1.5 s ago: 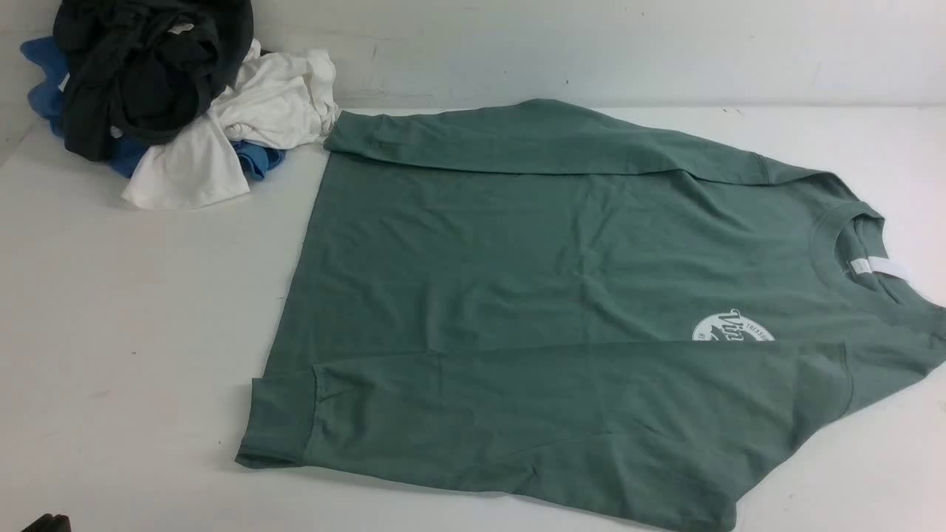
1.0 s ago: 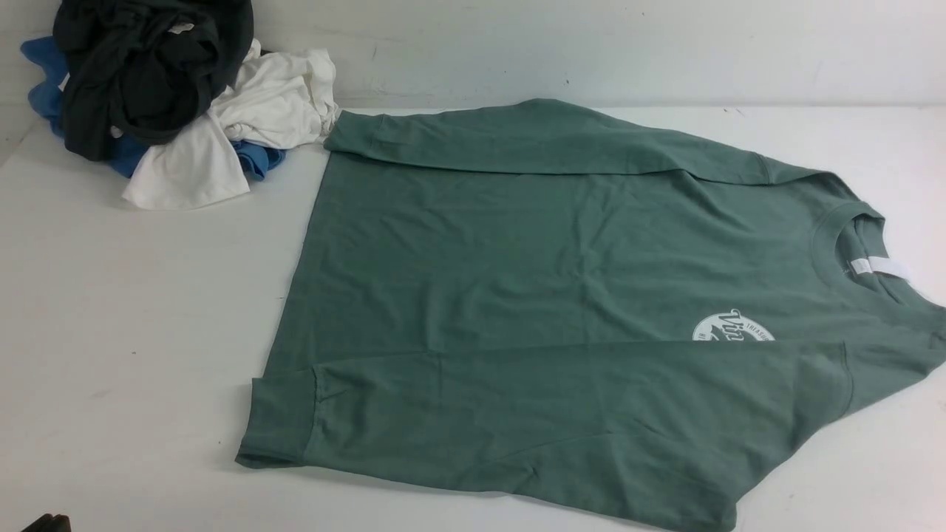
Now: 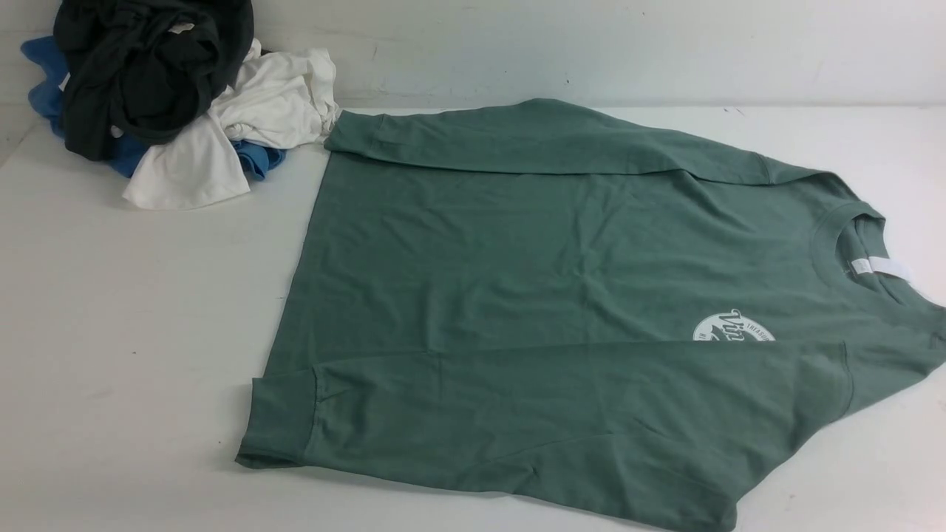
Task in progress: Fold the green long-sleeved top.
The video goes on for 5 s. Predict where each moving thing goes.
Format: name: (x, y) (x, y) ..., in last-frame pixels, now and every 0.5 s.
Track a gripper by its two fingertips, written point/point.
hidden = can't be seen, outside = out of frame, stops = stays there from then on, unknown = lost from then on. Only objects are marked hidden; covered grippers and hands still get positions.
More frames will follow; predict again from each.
green long-sleeved top: (573, 310) (573, 310) (573, 310) (573, 310) (573, 310) (585, 328) stops
robot's left gripper: outside outside (110, 204)/(110, 204) (329, 375)/(329, 375) (352, 407)/(352, 407) (377, 447)/(377, 447) (293, 379)/(305, 384) (260, 411)/(288, 419) (269, 420)/(269, 421) (267, 420)/(294, 426) (283, 391)/(286, 392)
robot's right gripper: outside outside outside (752, 400)/(753, 400) (702, 430)/(703, 430) (740, 480)/(740, 480) (735, 409)/(736, 409) (710, 403)/(710, 403) stops

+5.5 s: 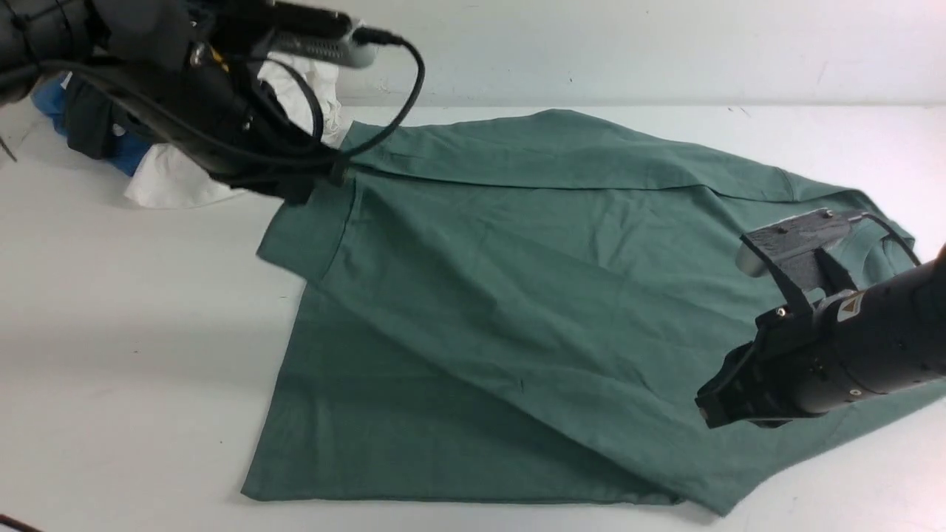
green long-sleeved top: (576, 318) (575, 318) (575, 318) (575, 318) (572, 320) (565, 325) (560, 330) (559, 344) (559, 344) (553, 349) (551, 355)
robot's left gripper: (301, 196)/(305, 197) (348, 185)/(353, 186) (330, 204)/(362, 211) (326, 260)/(326, 260) (382, 170)/(383, 170) (368, 248)/(369, 248) (318, 173)/(325, 174) (306, 172)/(339, 169) (346, 151)/(348, 151) (318, 39)/(321, 40) (308, 213)/(311, 213)
robot's right gripper: (710, 400)/(710, 399) (718, 398)/(719, 398) (693, 396)/(694, 395) (701, 437)/(701, 437) (681, 399)/(682, 398) (672, 406)/(672, 406) (656, 469)/(657, 469) (652, 496)/(652, 496) (643, 492)/(643, 492) (670, 476)/(670, 476) (725, 382)/(726, 382)

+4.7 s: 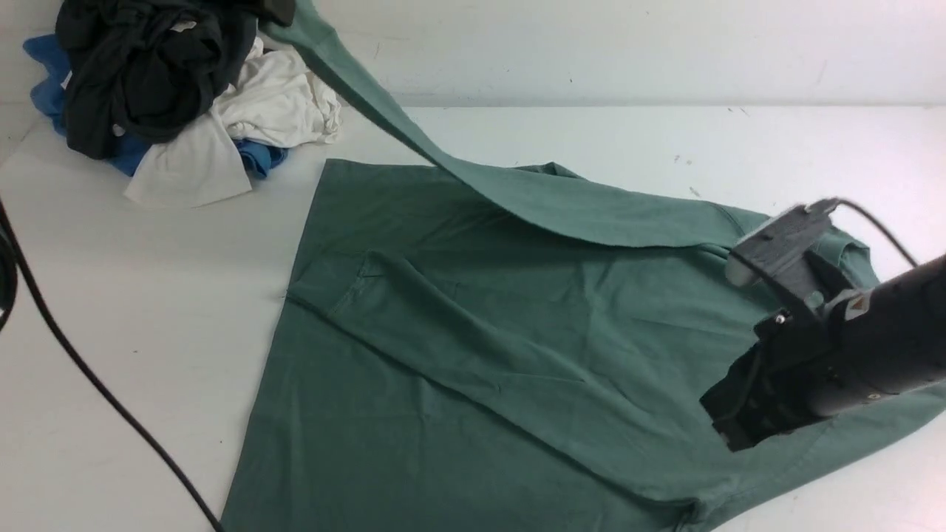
green long-sleeved top: (550, 352) (552, 357) (553, 359) (553, 359) (553, 359) (553, 359) (553, 359) (553, 359) (570, 340) (578, 332) (578, 332)
robot's left gripper: (286, 26)/(290, 26) (346, 226)/(349, 226) (350, 187)/(353, 188) (350, 186)/(354, 186) (332, 198)/(336, 199) (276, 202)/(317, 218) (267, 350)/(306, 366) (288, 344)/(327, 357) (296, 348)/(335, 361) (307, 395)/(344, 409) (320, 397)/(357, 414)
robot's right gripper: (710, 411)/(710, 410) (698, 349)/(698, 349) (677, 204)/(704, 193) (687, 214)/(698, 209) (744, 182)/(744, 182) (740, 125)/(740, 125) (715, 127)/(715, 127) (672, 216)/(700, 208) (687, 221)/(690, 220) (675, 210)/(696, 201) (712, 192)/(742, 187)

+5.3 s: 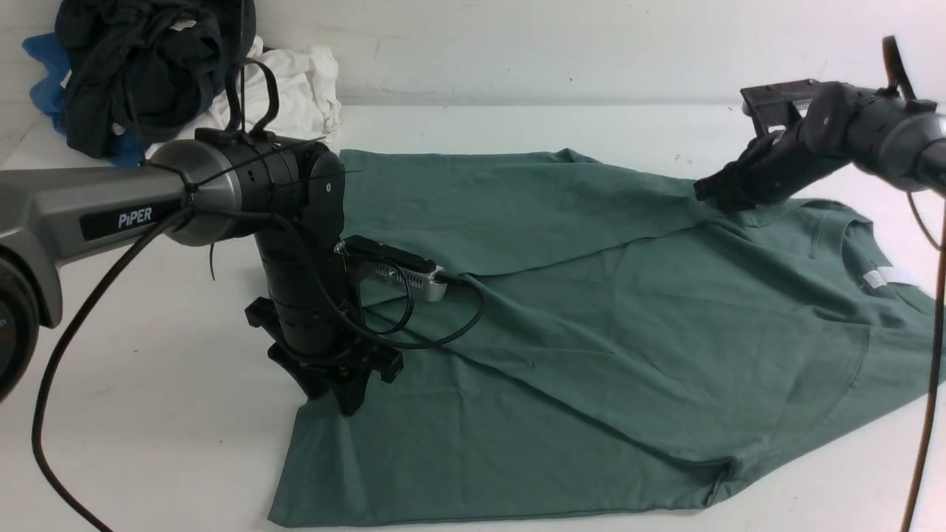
green long-sleeved top: (578, 332) (581, 328) (583, 328) (584, 328) (584, 328) (584, 328) (580, 332) (573, 333) (569, 330) (555, 303) (548, 281)
robot's left gripper: (326, 397)/(354, 410) (321, 400)/(340, 409) (310, 399)/(330, 409) (302, 312)/(324, 321) (320, 468)/(340, 528) (294, 487)/(296, 507) (211, 427)/(213, 429) (198, 404)/(200, 406) (202, 415)/(203, 416) (175, 317)/(177, 318) (262, 134)/(264, 134)
robot's right gripper: (718, 206)/(728, 204) (739, 168)/(741, 167) (763, 162)/(768, 161) (769, 123)/(800, 119) (693, 95)/(693, 95) (660, 85)/(660, 85) (769, 216)/(769, 216) (857, 516)/(872, 477) (844, 483)/(850, 451) (904, 351)/(905, 350) (802, 198)/(804, 196)

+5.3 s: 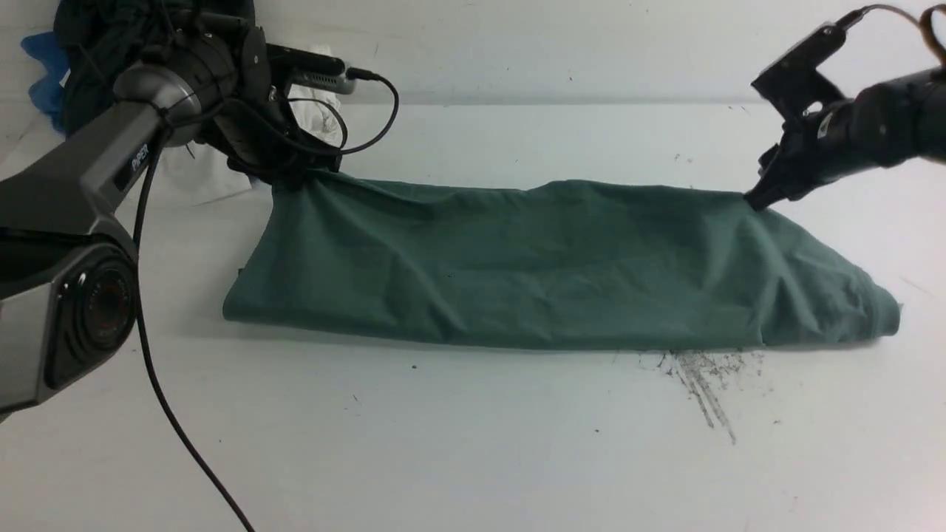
green long-sleeved top: (544, 266) (544, 266) (544, 266) (544, 266) (543, 266) (613, 272) (576, 262) (517, 275) stops
robot's left gripper: (280, 173)/(303, 178) (338, 194)/(364, 200) (329, 153)/(329, 153) (253, 200)/(253, 200) outside outside (101, 485)/(101, 485) (115, 489)/(116, 489) (116, 485)/(116, 485) (295, 308)/(295, 308) (470, 277)/(470, 277)
robot's right gripper: (767, 178)/(787, 162) (703, 242)/(705, 242) (822, 255)/(822, 255) (870, 248)/(895, 246) (813, 316)/(863, 324) (935, 255)/(940, 255) (602, 133)/(606, 134) (402, 224)/(417, 229) (435, 202)/(455, 197) (612, 212)/(613, 212) (586, 211)/(586, 211)

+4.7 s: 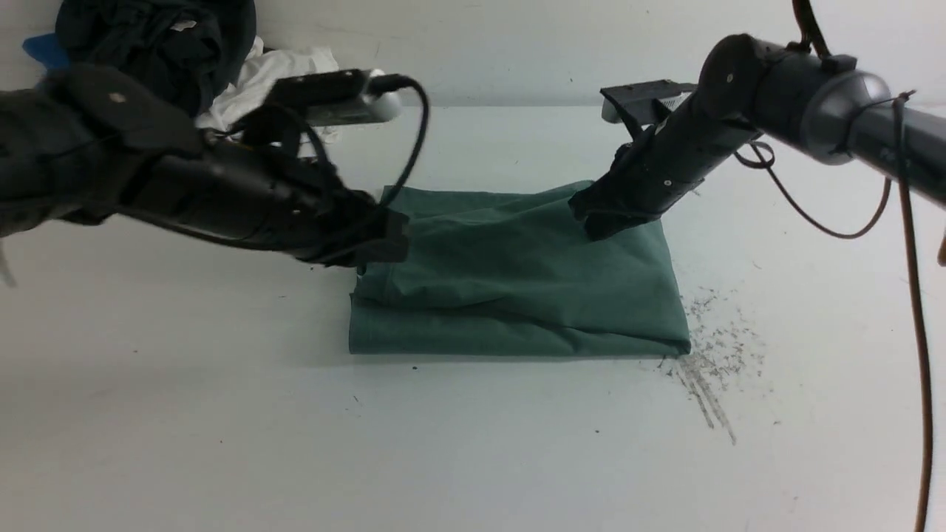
robot's left gripper: (407, 250)/(407, 250) (434, 296)/(434, 296) (403, 238)/(403, 238) (435, 292)/(435, 292) (444, 297)/(444, 297) (407, 272)/(407, 272) (300, 115)/(300, 115) (157, 368)/(157, 368) (43, 380)/(43, 380) outside outside
robot's right gripper: (591, 229)/(591, 229) (589, 241)/(589, 241) (591, 163)/(591, 163) (511, 311)/(511, 311) (517, 224)/(517, 224) (510, 161)/(510, 161) (677, 11)/(677, 11) (678, 150)/(678, 150) (882, 296)/(882, 296) outside outside

